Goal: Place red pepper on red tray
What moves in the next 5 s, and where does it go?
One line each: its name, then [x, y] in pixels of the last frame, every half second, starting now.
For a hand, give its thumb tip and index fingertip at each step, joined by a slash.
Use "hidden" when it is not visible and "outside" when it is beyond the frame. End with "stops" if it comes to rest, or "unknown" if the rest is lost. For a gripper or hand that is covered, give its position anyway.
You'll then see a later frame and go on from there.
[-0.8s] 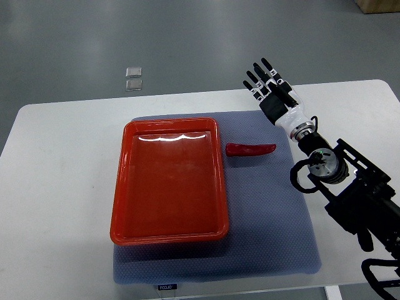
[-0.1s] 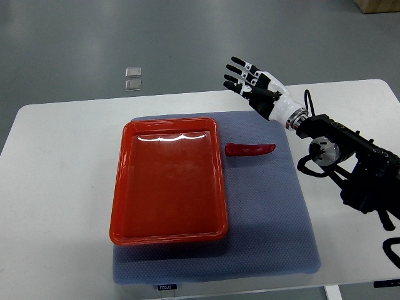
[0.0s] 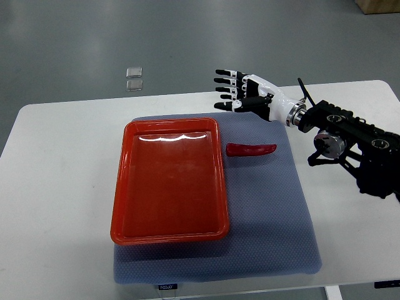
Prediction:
red pepper: [250, 149] [250, 149] [250, 149] [251, 151] [243, 135] [234, 113] [213, 126] [191, 147] [179, 165] [182, 167] [182, 167]
black and white robot hand: [215, 106]/[216, 72] [239, 146]/[221, 112] [249, 163]/[232, 136] [248, 163]/[236, 144] [241, 144]/[230, 128] [232, 121]/[222, 106] [212, 134]/[202, 119] [188, 154]/[179, 140] [176, 172]/[166, 158] [156, 157]/[143, 131] [184, 62]/[193, 40]

